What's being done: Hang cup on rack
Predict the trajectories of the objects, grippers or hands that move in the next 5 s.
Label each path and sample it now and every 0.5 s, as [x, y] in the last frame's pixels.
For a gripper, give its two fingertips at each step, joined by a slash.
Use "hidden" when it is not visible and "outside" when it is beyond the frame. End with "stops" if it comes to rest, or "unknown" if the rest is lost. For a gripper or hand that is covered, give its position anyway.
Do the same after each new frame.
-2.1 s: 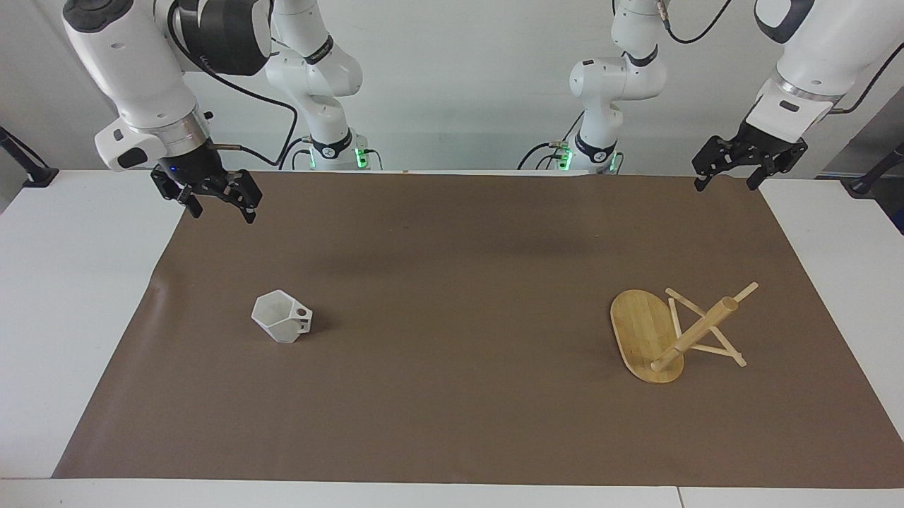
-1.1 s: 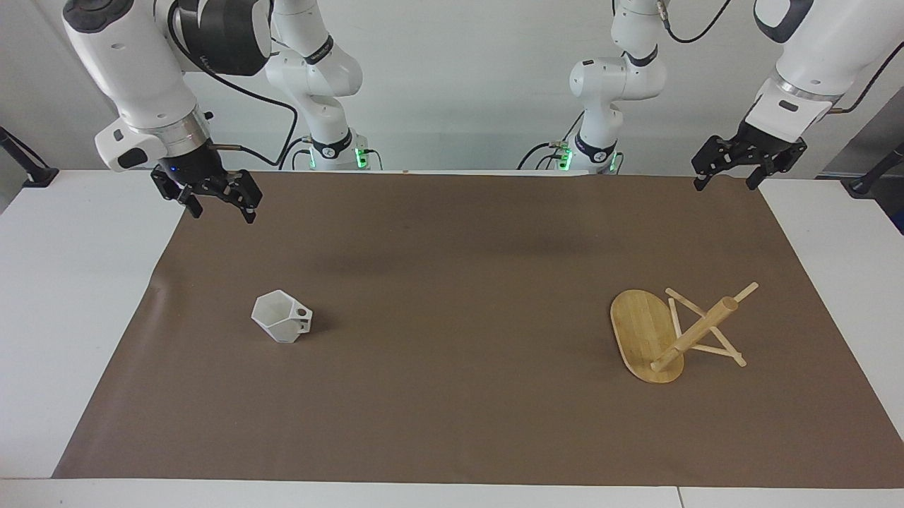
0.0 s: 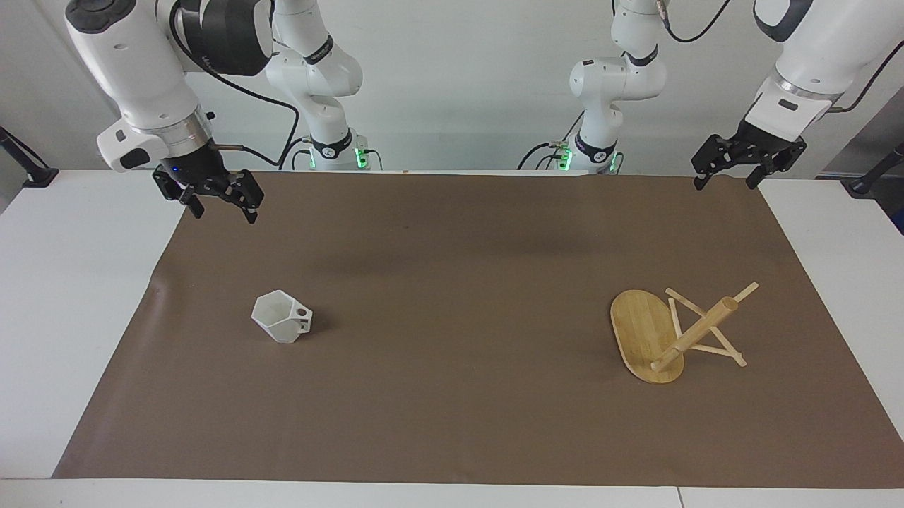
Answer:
robot's right gripper: [202, 215]/[251, 219] [203, 218]/[253, 221] [203, 229]/[253, 232] [215, 258]/[262, 261] [226, 280]/[271, 282] [230, 293]/[275, 294] [232, 306]/[275, 306] [237, 314]/[279, 315] [237, 320]/[279, 321] stops

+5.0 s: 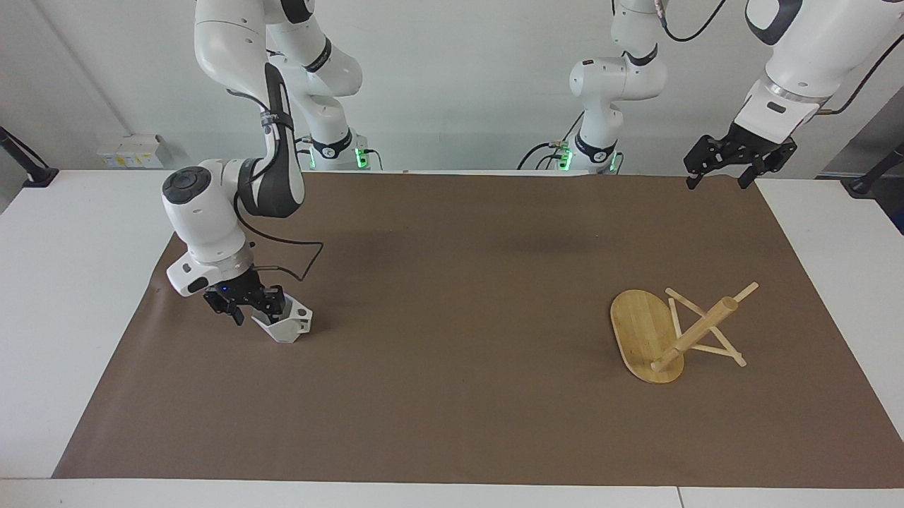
white hexagonal cup: [281, 316] [281, 317] [281, 320] [281, 320] [279, 316] [284, 304] [316, 291] [364, 278] [420, 262] [459, 246] [518, 224]
robot's left gripper: [693, 185]/[742, 183] [693, 184]/[742, 183] [693, 184]/[742, 183] [693, 184]/[742, 182] [694, 183]/[743, 181] [694, 181]/[743, 180] [695, 180]/[744, 179] [688, 183]/[734, 178] [676, 191]/[713, 182] [665, 200]/[688, 185] [649, 211]/[654, 184]
robot's right gripper: [242, 323]/[275, 323] [249, 324]/[269, 325] [258, 325]/[261, 325] [258, 325]/[260, 325] [257, 322]/[259, 322] [255, 308]/[257, 308] [290, 297]/[292, 297] [336, 289]/[338, 289] [397, 271]/[399, 270] [437, 258]/[439, 257] [493, 236]/[495, 236]

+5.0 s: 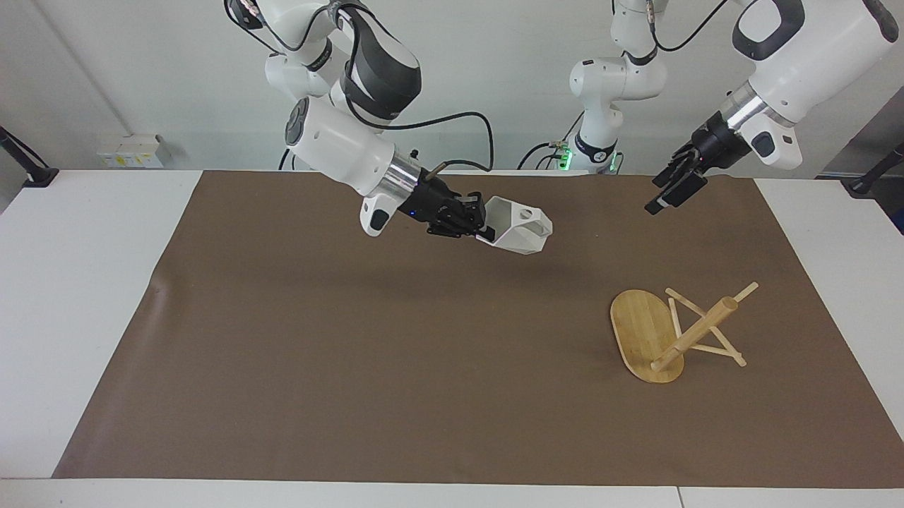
white hexagonal cup: [516, 226] [555, 205] [582, 193] [590, 191] [593, 194] [596, 193] [600, 189] [600, 189] [602, 189] [607, 189] [617, 195]
robot's left gripper: [651, 210]/[656, 184] [637, 218]/[629, 181] [620, 224]/[608, 182] [618, 224]/[605, 182] [615, 223]/[602, 181] [617, 225]/[603, 184] [616, 228]/[601, 187] [616, 227]/[601, 186] [613, 222]/[601, 189] [618, 221]/[607, 190] [632, 225]/[617, 195]
robot's right gripper: [491, 237]/[492, 237] [529, 217]/[531, 216] [556, 206]/[558, 205] [565, 202]/[566, 201] [566, 206]/[568, 205] [568, 207]/[570, 206] [573, 202]/[575, 201] [573, 202]/[575, 201] [573, 203]/[575, 202] [571, 204]/[579, 200] [557, 209]/[585, 193]

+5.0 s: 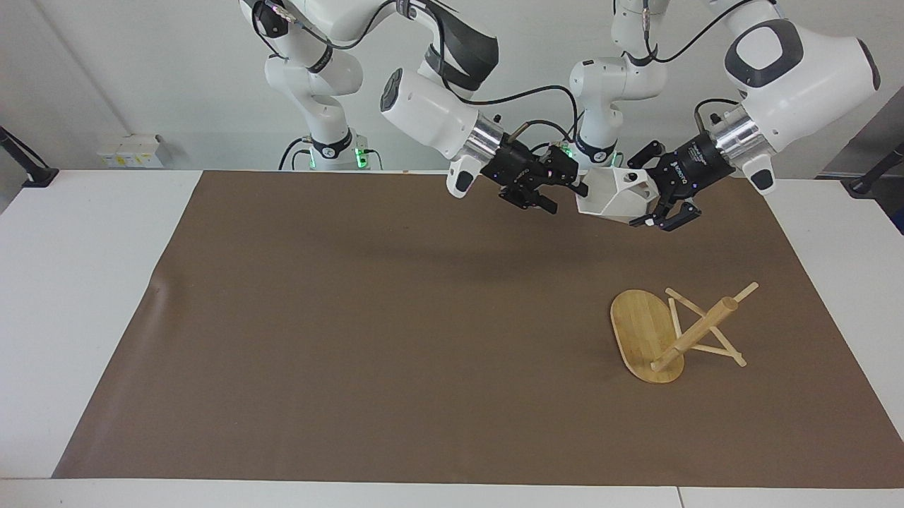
white hexagonal cup: [616, 193] [628, 221] [634, 246] [636, 273] [633, 293] [640, 303] [651, 310] [663, 316] [671, 322] [675, 328] [685, 331]
robot's left gripper: [631, 225]/[616, 194] [648, 245]/[627, 215] [657, 264]/[630, 238] [659, 284]/[630, 259] [648, 299]/[619, 278] [657, 307]/[625, 288] [663, 312]/[631, 296] [669, 315]/[637, 302] [674, 319]/[643, 309] [674, 323]/[644, 315] [679, 320]/[639, 308]
robot's right gripper: [558, 209]/[585, 193] [550, 212]/[585, 191] [518, 244]/[554, 224] [435, 295]/[475, 278] [352, 297]/[395, 282] [292, 281]/[339, 272] [260, 265]/[309, 259] [237, 242]/[289, 239] [225, 239]/[277, 239] stops

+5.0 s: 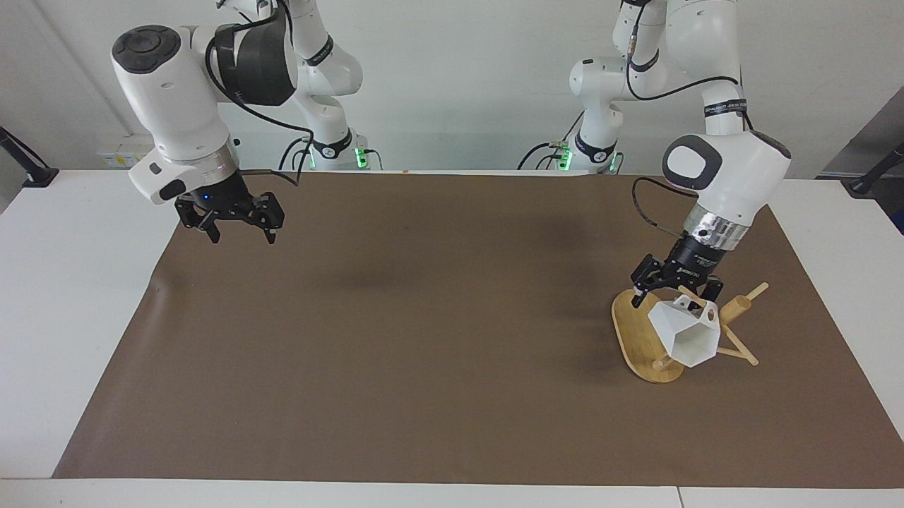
robot's left gripper: [680, 320]/[639, 307] [681, 315]/[639, 299] [683, 308]/[640, 291] [683, 289]/[641, 264] [681, 267]/[647, 234] [669, 244]/[664, 210] [666, 220]/[691, 198] [668, 208]/[709, 200] [678, 197]/[724, 194] stops
robot's right gripper: [219, 239]/[270, 240] [219, 239]/[271, 240] [219, 239]/[271, 240] [219, 239]/[271, 240] [219, 239]/[271, 240] [219, 239]/[271, 240] [219, 239]/[271, 240] [219, 239]/[271, 239] [217, 233]/[269, 234] [212, 224]/[265, 225] [214, 216]/[265, 216]

